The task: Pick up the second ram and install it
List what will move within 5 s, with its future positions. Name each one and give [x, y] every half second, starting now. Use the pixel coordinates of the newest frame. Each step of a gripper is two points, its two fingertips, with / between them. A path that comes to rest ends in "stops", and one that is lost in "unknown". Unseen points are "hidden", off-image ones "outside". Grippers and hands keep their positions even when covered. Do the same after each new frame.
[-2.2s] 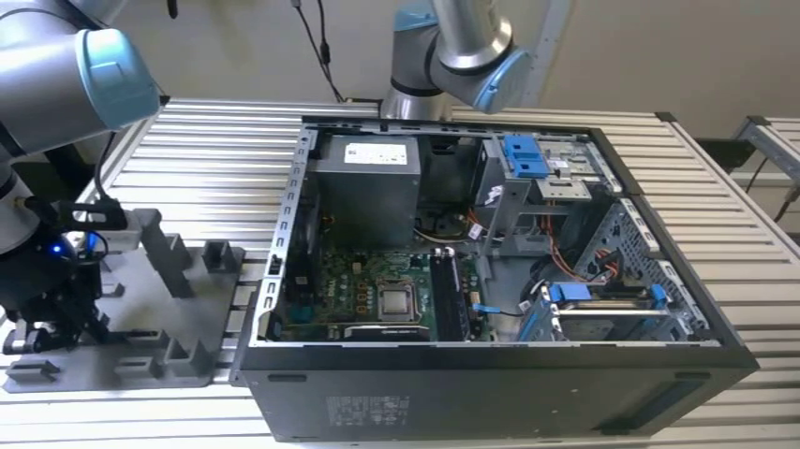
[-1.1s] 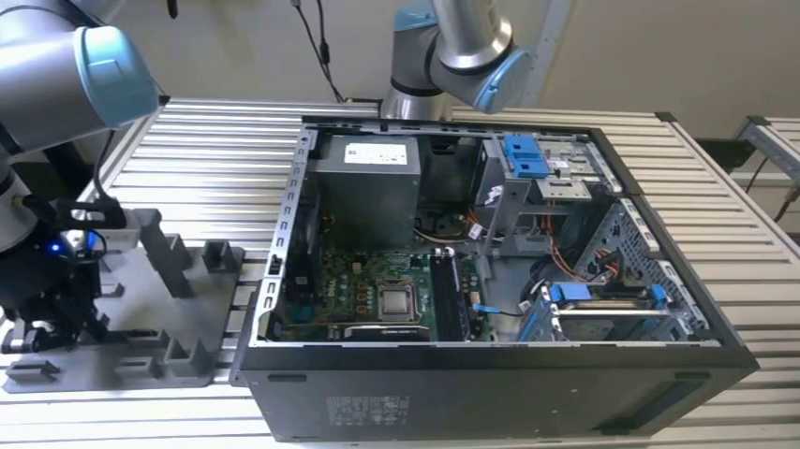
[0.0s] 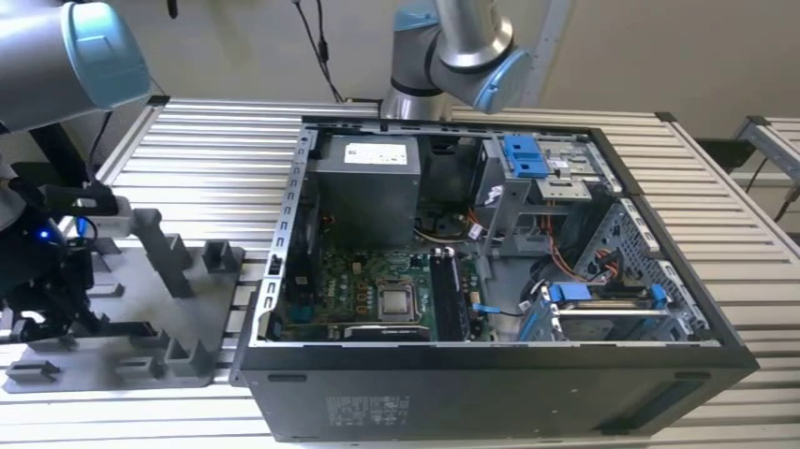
RAM stick: [90, 329] [88, 326] [85, 322] [83, 318] [82, 314] [81, 312] stops
gripper: [93, 334]/[92, 337] [91, 332]/[89, 335] [89, 328]/[87, 331] [88, 324]/[86, 327] [86, 319]/[85, 322] [85, 316]/[84, 319] stops

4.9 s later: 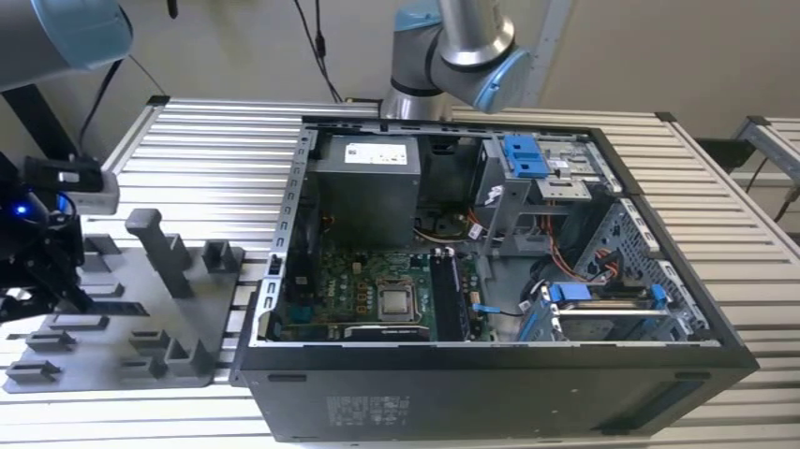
RAM stick: [78, 308] [76, 305] [74, 303] [72, 301] [70, 298] [68, 296] [67, 294] [65, 292] [64, 291] stops
gripper: [83, 312]/[82, 315] [81, 309]/[80, 312] [80, 307]/[78, 310] [77, 305]/[76, 308] [75, 302]/[73, 305] [73, 300]/[71, 303] [71, 298]/[69, 301] [69, 296]/[67, 300] [67, 294]/[65, 298] stops

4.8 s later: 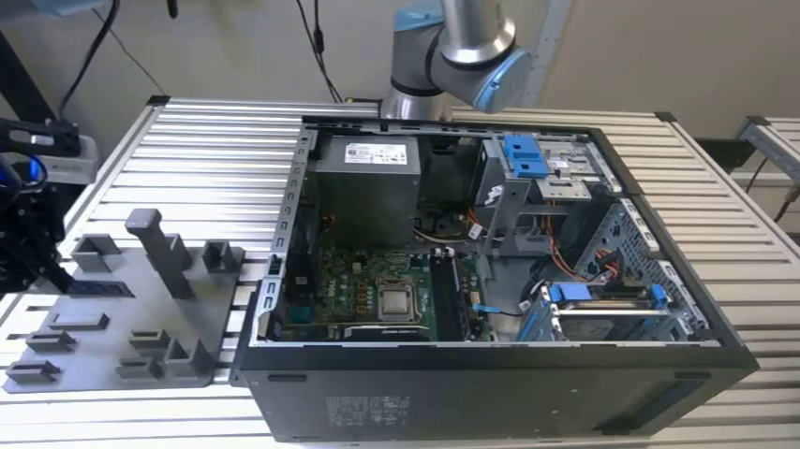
RAM stick: [61, 288] [59, 286] [56, 282] [51, 277] [47, 273] [43, 269] [39, 265] [34, 259] [27, 253] [20, 246] [14, 238]
gripper: [64, 292]/[62, 295] [62, 290]/[60, 293] [58, 286]/[56, 289] [53, 282]/[51, 285] [49, 278]/[47, 281] [45, 274]/[43, 278] [41, 271]/[38, 274] [35, 266]/[33, 269] [28, 260]/[25, 263] [20, 253]/[18, 256] [12, 245]/[10, 248]

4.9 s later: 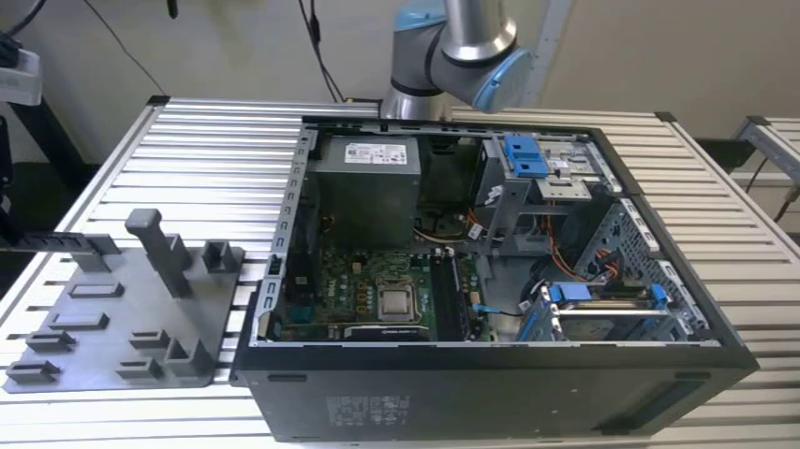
RAM stick: [15, 241] [10, 225] [6, 209] [1, 193] [0, 188] [0, 187] [0, 188] [4, 188] [14, 188] [27, 188] [45, 189]
gripper: [15, 247]/[12, 250] [1, 233]/outside outside outside outside outside outside outside [8, 194]/[5, 198] [20, 194]/[17, 198] [38, 194]/[35, 198]

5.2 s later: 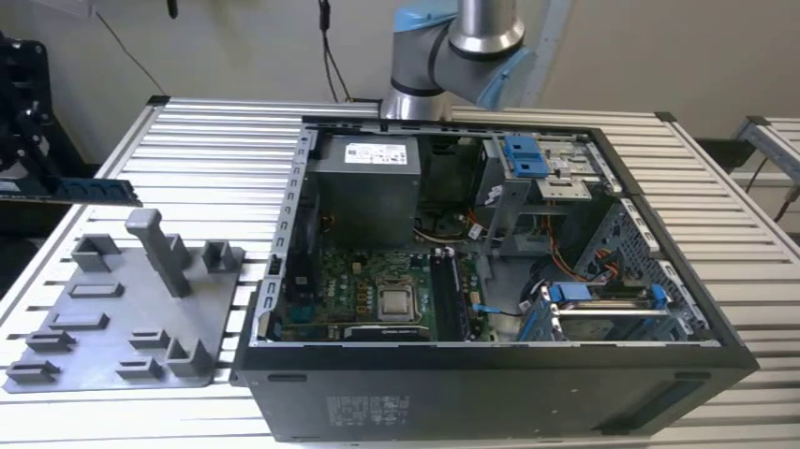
RAM stick: [52, 190] [74, 190] [96, 191] [120, 192] [146, 192] [171, 192] [193, 192] [212, 192] [229, 193] [241, 193] [254, 194]
gripper: [46, 194]/[44, 198] [68, 194]/[65, 198] [91, 195]/[89, 198] [116, 195]/[113, 198] [142, 195]/[140, 198] [168, 195]/[167, 198] [193, 195]/[191, 198] [211, 194]/[210, 198] [229, 194]/[228, 197] [241, 194]/[240, 197] [254, 195]/[253, 198]

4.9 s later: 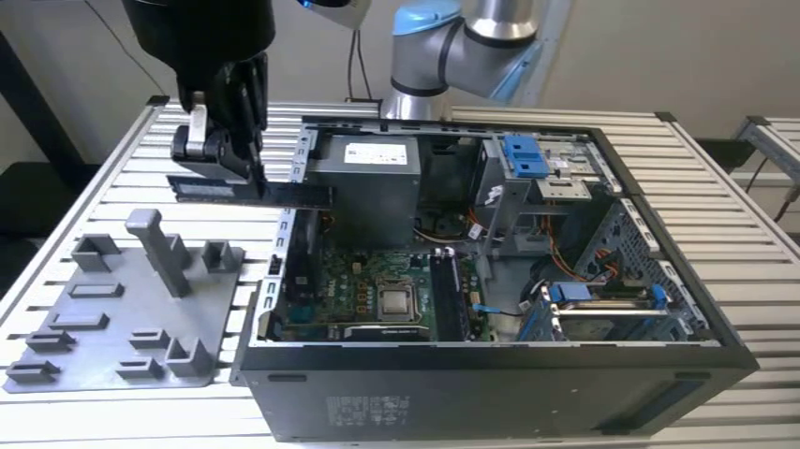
RAM stick: [251, 193] [263, 194] [275, 195] [290, 196] [313, 196] [337, 196] [360, 196] [384, 196] [408, 196] [433, 197] [458, 197]
gripper: [251, 195]/[250, 198] [261, 195]/[260, 198] [273, 196]/[273, 200] [286, 197]/[285, 200] [311, 197]/[310, 200] [332, 197]/[331, 200] [355, 196]/[355, 199] [380, 196]/[380, 199] [404, 196]/[404, 199] [427, 195]/[428, 198] [451, 195]/[451, 198]

